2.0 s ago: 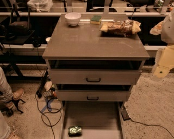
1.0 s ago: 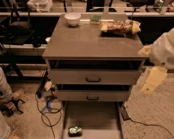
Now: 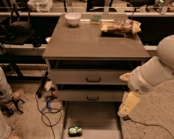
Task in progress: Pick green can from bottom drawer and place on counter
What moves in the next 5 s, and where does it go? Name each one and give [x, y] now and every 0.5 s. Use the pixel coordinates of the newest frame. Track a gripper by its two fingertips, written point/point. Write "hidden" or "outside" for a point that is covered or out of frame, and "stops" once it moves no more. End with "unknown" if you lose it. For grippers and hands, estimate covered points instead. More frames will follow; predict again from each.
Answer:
robot gripper with yellow fingers: [120, 115]/[120, 78] [107, 124]/[107, 90] [95, 129]/[97, 99] [93, 131]/[95, 101] [90, 134]/[92, 107] [85, 137]/[88, 111] [79, 138]/[82, 114] [79, 138]/[82, 114] [78, 138]/[81, 115] [77, 138]/[80, 116] [76, 136]/[79, 119]

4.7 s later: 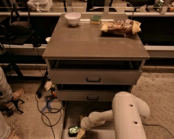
green can: [75, 131] [74, 129] [75, 127] [80, 126] [88, 121] [93, 118] [102, 113] [109, 108] [110, 106] [118, 96] [126, 86]
robot gripper with yellow fingers: [77, 138]/[80, 117] [76, 135]/[78, 120] [77, 132]/[79, 121] [81, 131]/[83, 119] [89, 127]/[92, 115] [95, 125]/[96, 113] [103, 120]/[105, 107] [110, 115]/[112, 102] [111, 114]/[114, 101] [119, 104]/[122, 91] [127, 94]/[130, 81]

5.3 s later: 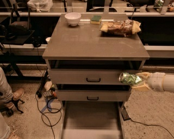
green can: [131, 79] [137, 68] [142, 58] [141, 55] [136, 47] [128, 41] [117, 35] [111, 34] [108, 36] [106, 37] [107, 38]
robot gripper with yellow fingers: [132, 88]/[136, 74] [137, 78]/[142, 63] [142, 68]/[148, 52] [141, 65]/[146, 50] [136, 57]/[141, 42] [129, 50]/[135, 35] [118, 44]/[125, 30] [112, 42]/[119, 29] [109, 44]/[116, 31] [107, 44]/[113, 33] [107, 45]/[113, 33]

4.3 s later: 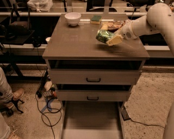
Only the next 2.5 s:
robot gripper with yellow fingers: [107, 44]/[113, 33] [107, 45]/[113, 33] [106, 45]/[113, 34] [107, 46]/[115, 31] [113, 46]/[123, 27] [120, 45]/[130, 27]

